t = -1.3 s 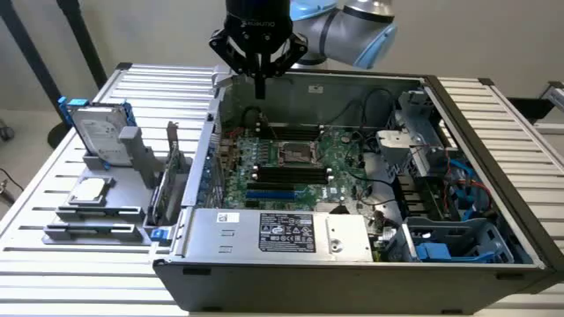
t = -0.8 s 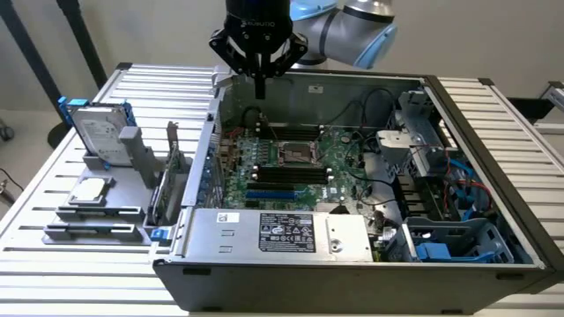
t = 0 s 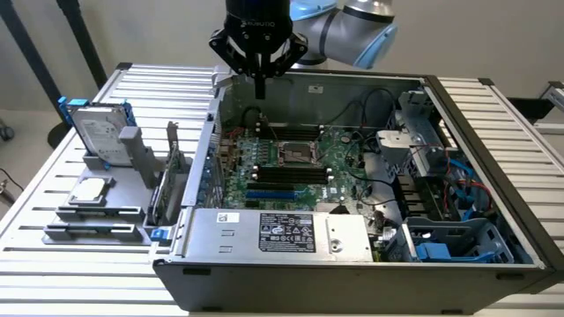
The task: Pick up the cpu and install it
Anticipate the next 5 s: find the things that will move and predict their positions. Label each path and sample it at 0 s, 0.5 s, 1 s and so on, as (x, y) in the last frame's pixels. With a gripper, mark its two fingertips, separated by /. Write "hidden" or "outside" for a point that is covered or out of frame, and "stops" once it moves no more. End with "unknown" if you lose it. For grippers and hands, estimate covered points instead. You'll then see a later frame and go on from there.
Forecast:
gripper: (261, 96)/(260, 96) (256, 96)/(256, 96) (241, 97)/(241, 97) (226, 97)/(226, 97) (211, 98)/(211, 98) (197, 99)/(196, 99) (182, 100)/(181, 100) (167, 102)/(167, 102) (152, 104)/(152, 104) (137, 105)/(137, 105) (122, 107)/(122, 107)

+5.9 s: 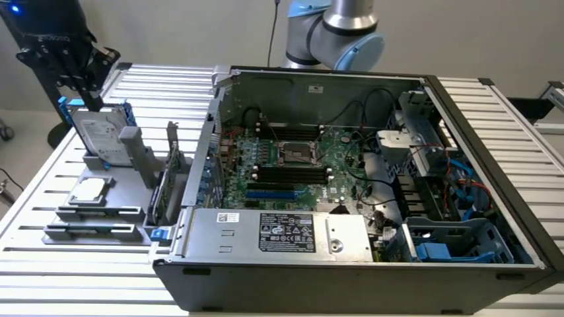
gripper: (97, 109)/(96, 109) (83, 109)/(83, 109) (69, 110)/(69, 110) (56, 109)/(56, 109) (56, 110)/(55, 110) (55, 110)/(55, 110) (56, 110)/(55, 110) (61, 110)/(49, 109) (68, 110)/(42, 108) (72, 115)/(40, 113) (73, 121)/(42, 119)

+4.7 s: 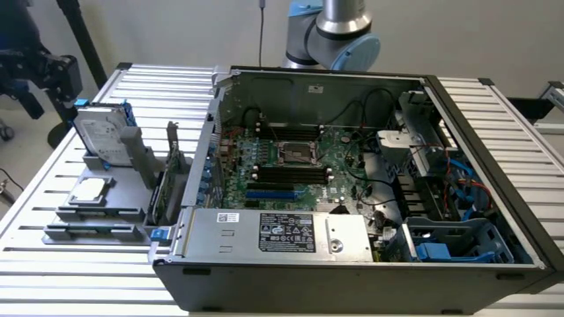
gripper: (73, 117)/(41, 116) (74, 123)/(42, 122) (76, 128)/(44, 127) (79, 133)/(47, 132) (81, 137)/(49, 137) (83, 141)/(52, 141) (84, 145)/(53, 145) (85, 148)/(55, 148) (87, 153)/(57, 153) (87, 160)/(57, 160) (88, 167)/(58, 167)

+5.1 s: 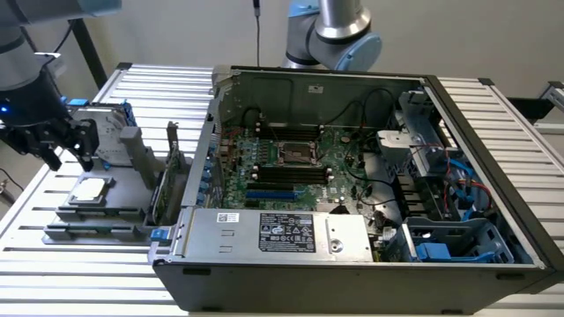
gripper: (89, 168)/(59, 168) (93, 172)/(64, 171) (96, 175)/(67, 175) (98, 178)/(69, 178) (100, 181)/(71, 181) (101, 184)/(73, 184) (103, 186)/(75, 186) stops

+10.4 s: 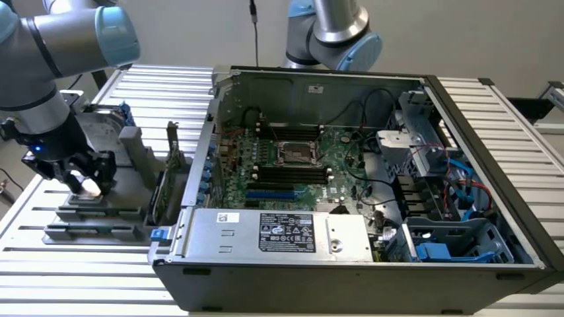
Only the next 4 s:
silver square CPU: (89, 189) (89, 189) (88, 187) (85, 182) (81, 176) (76, 168) (71, 160) (67, 151) (63, 141)
gripper: (107, 191)/(79, 190) (105, 191)/(81, 191) (104, 190)/(80, 190) (103, 187)/(78, 187) (98, 180)/(73, 179) (93, 172)/(67, 171) (88, 163)/(61, 163) (85, 154)/(57, 153) (82, 144)/(53, 143)

